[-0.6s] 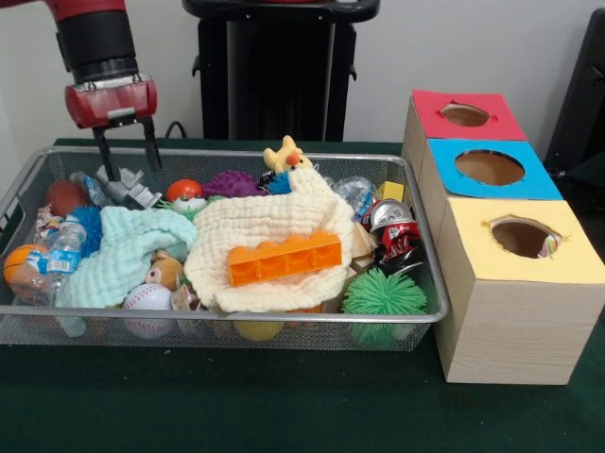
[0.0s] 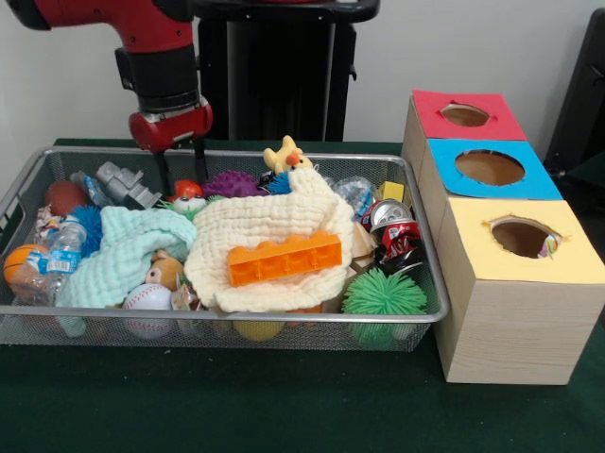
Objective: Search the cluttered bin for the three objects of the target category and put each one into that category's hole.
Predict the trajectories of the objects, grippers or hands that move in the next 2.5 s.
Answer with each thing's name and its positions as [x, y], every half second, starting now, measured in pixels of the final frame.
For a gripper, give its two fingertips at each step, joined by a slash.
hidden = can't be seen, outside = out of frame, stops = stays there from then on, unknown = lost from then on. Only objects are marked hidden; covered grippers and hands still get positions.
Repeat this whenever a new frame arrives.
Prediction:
red ball: [185, 194] [162, 193] [147, 193] [146, 193] [142, 194] [139, 194]
grey toy robot: [127, 186] [117, 185] [109, 186] [107, 187] [104, 188] [102, 188]
crumpled blue plastic wrapper: [92, 190] [85, 187] [74, 178] [73, 177] [70, 174] [68, 169]
gripper: [196, 183]/[174, 193] [178, 204]/[154, 214] [166, 214]/[140, 224] [165, 210]/[139, 220] [153, 197]/[125, 207] [141, 203]/[112, 212]

